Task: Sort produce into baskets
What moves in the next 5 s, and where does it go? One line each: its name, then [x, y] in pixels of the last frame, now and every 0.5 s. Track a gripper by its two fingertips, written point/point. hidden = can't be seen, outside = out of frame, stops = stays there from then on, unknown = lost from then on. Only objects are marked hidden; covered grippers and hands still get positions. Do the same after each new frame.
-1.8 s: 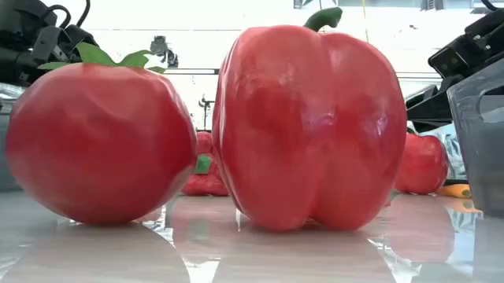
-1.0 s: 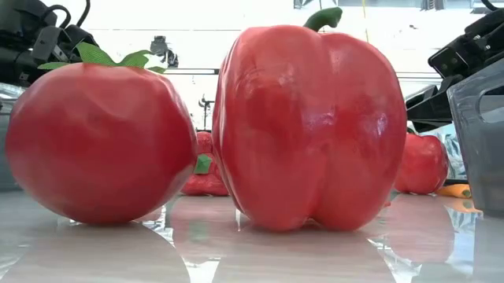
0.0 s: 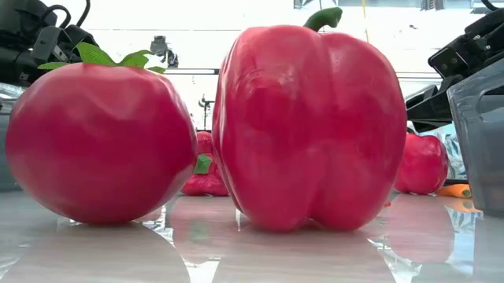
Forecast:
robot's left gripper: [135, 92]/[135, 92] [135, 92]/[135, 92] [135, 92]/[135, 92] [138, 95]/[138, 94] [138, 94]/[138, 94] [139, 96]/[139, 96] [140, 80]/[140, 80] [144, 63]/[144, 63] [150, 40]/[150, 40] outside [233, 0]/[233, 0]
robot's right gripper: [403, 118]/[403, 118] [403, 119]/[403, 119] [401, 116]/[401, 116] [401, 115]/[401, 115] [401, 114]/[401, 114] [395, 50]/[388, 58] [359, 19]/[354, 32] [326, 19]/[323, 32] [335, 38]/[331, 49] [337, 40]/[331, 48] [341, 46]/[334, 54]

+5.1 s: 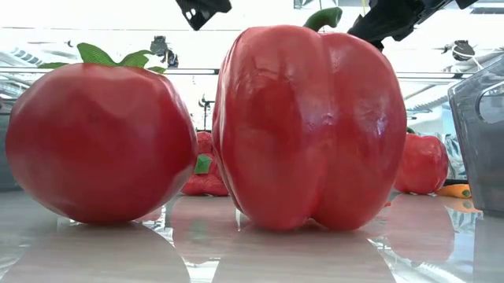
red bell pepper: [206, 164] [206, 164] [206, 164] [206, 164] [191, 132] [176, 100] [148, 77] [66, 91] [2, 102] hidden hidden
robot's left gripper: [230, 14]/[229, 11] [235, 84]/[225, 55] [235, 136]/[223, 130] [230, 157]/[221, 157] [218, 162]/[206, 163] [217, 157]/[207, 156] [135, 73]/[122, 43] [7, 56]/outside outside outside [104, 75]/[106, 60]
robot's right gripper: [341, 46]/[334, 54] [341, 46]/[334, 54] [341, 46]/[334, 54] [343, 50]/[337, 58] [346, 55]/[340, 63] stops

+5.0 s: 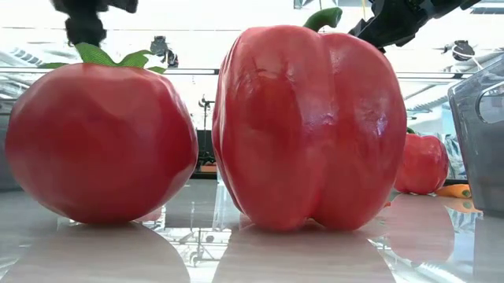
red bell pepper: hidden hidden hidden hidden hidden hidden [76, 27] [46, 61] [15, 95] [8, 118] [4, 153]
robot's left gripper: [104, 75]/[106, 60] [125, 128]/[148, 129] [137, 148]/[159, 150] [138, 158]/[160, 163] [140, 161]/[157, 165] [152, 115]/[171, 107] [76, 50]/[96, 26] [15, 67]/[48, 62] [1, 102]/[33, 109] [6, 115]/[38, 122] [39, 90]/[71, 84]

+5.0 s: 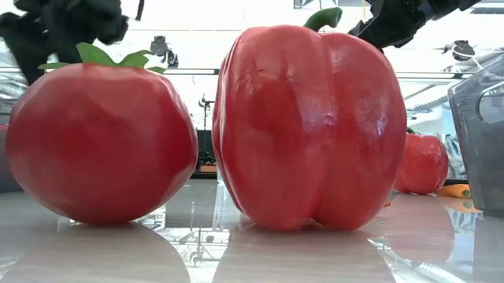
red bell pepper: [310, 128] [310, 128] [310, 128] [310, 128] [310, 128] [311, 128] [314, 128] [316, 127] [323, 106] [322, 55] hidden
robot's left gripper: [39, 90]/[71, 84] outside outside outside [309, 57]/outside [308, 65]/outside [304, 100]/[302, 29] [297, 111]/[288, 52] [301, 103]/[305, 58] [306, 48]/[313, 9] outside
robot's right gripper: [343, 56]/[336, 62] [336, 43]/[332, 53] [390, 91]/[390, 94] [400, 96]/[398, 106] [397, 93]/[399, 107] [398, 93]/[399, 107] [397, 93]/[398, 106] [390, 89]/[393, 104] stops

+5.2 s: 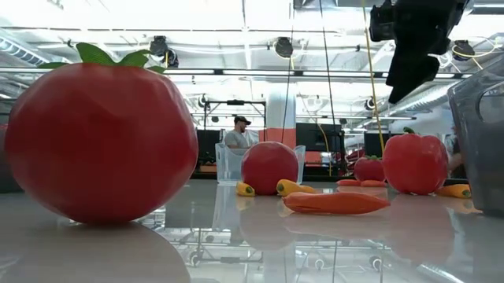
robot's left gripper: outside outside outside outside outside outside [29, 35]/outside [208, 51]/[238, 16] [306, 58]/[334, 19] [385, 79]/[422, 54] [407, 113]/[443, 94]
robot's right gripper: [388, 87]/[391, 103] [366, 71]/[373, 93] [364, 70]/[374, 93] [363, 69]/[375, 94] [363, 69]/[375, 94] [363, 69]/[375, 94] [386, 79]/[395, 102] [406, 93]/[419, 111] [413, 59]/[426, 81] [425, 57]/[435, 77] [430, 60]/[437, 79]

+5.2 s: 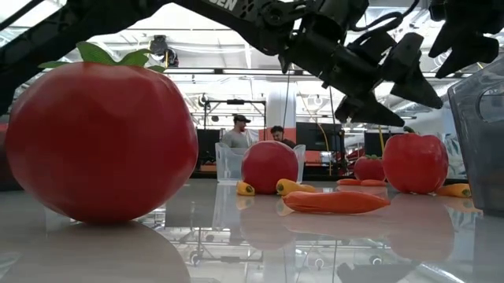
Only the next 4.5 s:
red bell pepper: [415, 163] [415, 163] [415, 163] [420, 163] [424, 163] [428, 162] [427, 139] [323, 33] hidden [2, 19]
robot's left gripper: [404, 120]/[440, 102] [401, 133]/[431, 121] [400, 138]/[420, 131] [405, 133]/[423, 125] [412, 140]/[433, 132] [417, 136]/[431, 130] [420, 125]/[422, 124] outside outside outside
robot's right gripper: [430, 60]/[437, 78] [431, 60]/[436, 78] [431, 60]/[436, 78] [431, 60]/[437, 78] [431, 61]/[436, 78] [431, 61]/[436, 78] [432, 60]/[438, 79] [432, 59]/[439, 79] [427, 60]/[436, 79] [421, 67]/[430, 84]

